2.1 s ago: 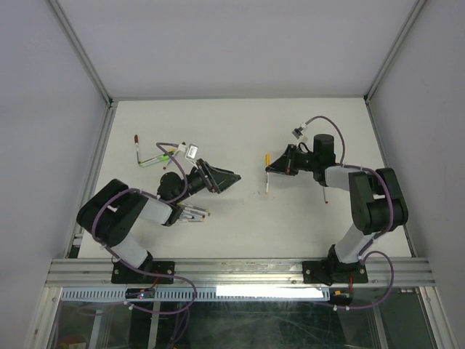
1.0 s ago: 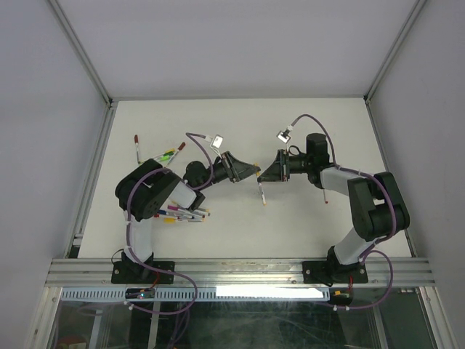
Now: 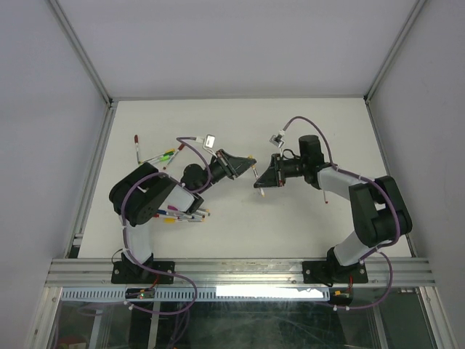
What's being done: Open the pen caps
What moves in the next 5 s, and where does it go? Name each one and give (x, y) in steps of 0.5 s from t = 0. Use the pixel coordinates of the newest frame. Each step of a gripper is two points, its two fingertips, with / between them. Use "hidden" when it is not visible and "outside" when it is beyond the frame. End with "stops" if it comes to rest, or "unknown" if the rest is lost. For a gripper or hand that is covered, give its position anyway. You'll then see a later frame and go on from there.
white pen with yellow end: (257, 177) (257, 179) (304, 185) (318, 191) (320, 194) stops
yellow pen cap: (251, 160) (197, 90) (203, 136) (208, 153) (214, 159) (221, 165) (233, 169) (254, 178) hidden hidden hidden
robot's left gripper: (254, 159)/(254, 159) (201, 88)/(201, 88) (206, 135)/(206, 135) (210, 152)/(211, 152) (217, 157)/(217, 157) (222, 162)/(223, 162) (234, 169)/(234, 169) (255, 176)/(256, 176) (281, 177)/(282, 176) (297, 169)/(298, 169) (306, 168)/(309, 168)
robot's right gripper: (254, 185)/(254, 185) (255, 186)/(255, 186) (301, 188)/(301, 188) (320, 198)/(320, 198) (319, 201)/(321, 201) (317, 202)/(321, 201) (316, 200)/(321, 198) (315, 193)/(323, 190) (318, 190)/(327, 187) (324, 186)/(333, 184) (324, 186)/(333, 183)

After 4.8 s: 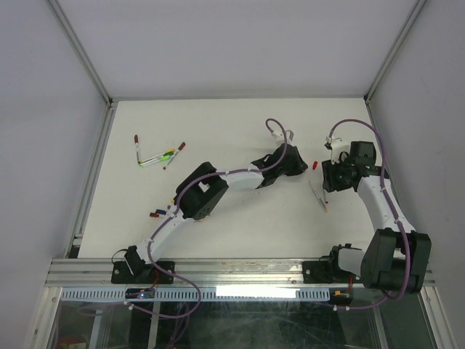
robot's left gripper: (305, 167)/(307, 167) (305, 167)/(311, 166) (293, 165)/(305, 165) (250, 166)/(271, 174) (206, 166)/(229, 171) (180, 172)/(205, 174) (167, 171)/(191, 171) (163, 172)/(187, 172) stops
robot's right gripper: (324, 186)/(333, 183) (324, 186)/(333, 183) (322, 183)/(331, 181) (310, 183)/(317, 179) (292, 171)/(297, 164) (289, 179)/(294, 171) stops

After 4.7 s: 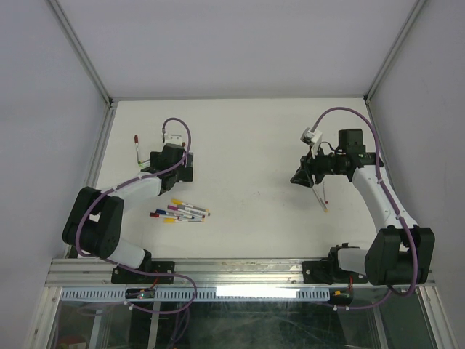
white pen with brown end: hidden hidden hidden hidden hidden hidden hidden (174, 157) (174, 157) (176, 158) (188, 159)
brown pen cap: (182, 146) (182, 146) (182, 146) (182, 146) (182, 146) (182, 146) (182, 146) (182, 146) (181, 145) (180, 145) (191, 146)
robot's left gripper: (162, 173)/(186, 173) (161, 173)/(185, 174) (161, 173)/(186, 173) (161, 173)/(185, 173) (162, 172)/(186, 173) (161, 172)/(185, 172) (161, 168)/(185, 168) (163, 161)/(179, 160) (167, 164)/(178, 163) (173, 164)/(176, 164) (186, 166)/(188, 167)

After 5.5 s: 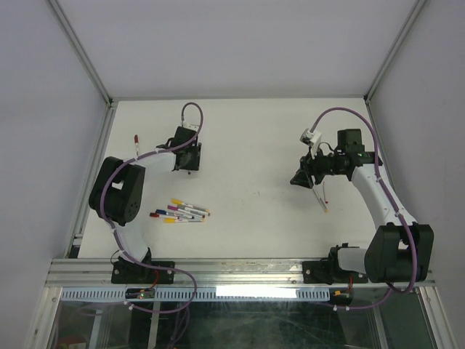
white pen with brown end: (194, 159) (200, 162) (214, 170) (233, 178) (251, 182) (260, 182) (261, 180) (262, 178) stops
brown pen cap: (198, 147) hidden (226, 161) (237, 164) (253, 167) (261, 167) (262, 165) (263, 163) (263, 159) stops
robot's left gripper: (190, 166)/(197, 167) (196, 158)/(197, 159) (211, 165)/(212, 166) (235, 180)/(235, 180) (250, 177)/(251, 177) (262, 180)/(262, 180) (266, 177)/(266, 176) (265, 176)/(266, 176) (264, 174)/(264, 173) stops
robot's right gripper: (291, 181)/(296, 174) (290, 181)/(295, 174) (276, 186)/(280, 181) (267, 184)/(271, 181) (261, 188)/(266, 187) (258, 188)/(263, 189) (256, 188)/(261, 189) (256, 187)/(261, 189) (257, 182)/(262, 184) (256, 180)/(260, 182) (253, 184)/(256, 186)

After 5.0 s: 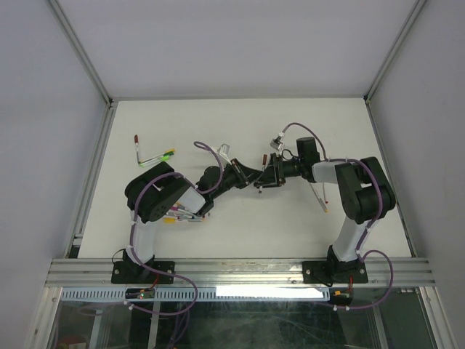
white pen with brown end: (262, 174) (261, 174) (261, 172) (265, 174) (262, 182) stops
brown pen cap: (264, 159) (263, 158) (261, 155) (262, 159) (258, 167) (257, 169) (256, 168) (255, 167) (254, 166) (253, 167) (254, 171)
robot's left gripper: (263, 173)/(263, 173) (259, 174)/(261, 173) (236, 166)/(245, 167) (232, 165)/(241, 177) (253, 171)/(256, 181) (261, 170)/(262, 175) (262, 174)/(263, 174) (261, 176)/(261, 176) (260, 168)/(260, 169) stops
robot's right gripper: (253, 184)/(256, 186) (254, 187)/(255, 187) (257, 185)/(257, 185) (262, 190)/(262, 189) (260, 198)/(260, 198) (260, 201)/(260, 201) (260, 201)/(259, 200) (260, 198)/(259, 191) (257, 187)/(257, 187) (257, 189)/(257, 189) (257, 192)/(257, 191)

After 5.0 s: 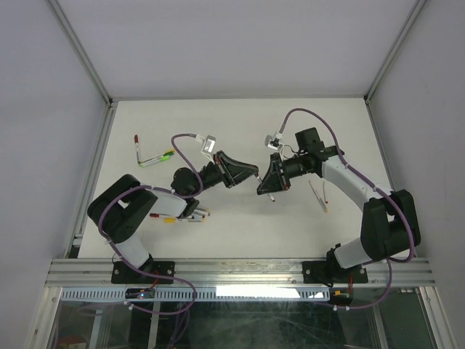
white pen with brown end: (263, 184) (262, 185) (287, 195) (312, 199) stops
brown pen cap: (254, 171) (216, 122) (205, 137) (210, 160) (211, 163) (214, 165) (218, 168) (223, 171) (230, 173) (245, 176) (271, 179)
robot's left gripper: (258, 168)/(258, 169) (218, 123)/(219, 123) (202, 128)/(202, 129) (209, 156)/(210, 156) (211, 158)/(211, 158) (214, 160)/(214, 160) (218, 162)/(218, 163) (222, 166)/(223, 166) (228, 169)/(229, 169) (242, 171)/(243, 171) (283, 175)/(284, 175)
robot's right gripper: (257, 192)/(257, 191) (255, 191)/(255, 191) (283, 197)/(283, 197) (311, 205)/(312, 205) (311, 204)/(314, 203) (312, 204)/(314, 203) (313, 203)/(314, 203) (314, 202)/(316, 201) (314, 200)/(316, 199) (313, 197)/(317, 196) (323, 183)/(330, 181)

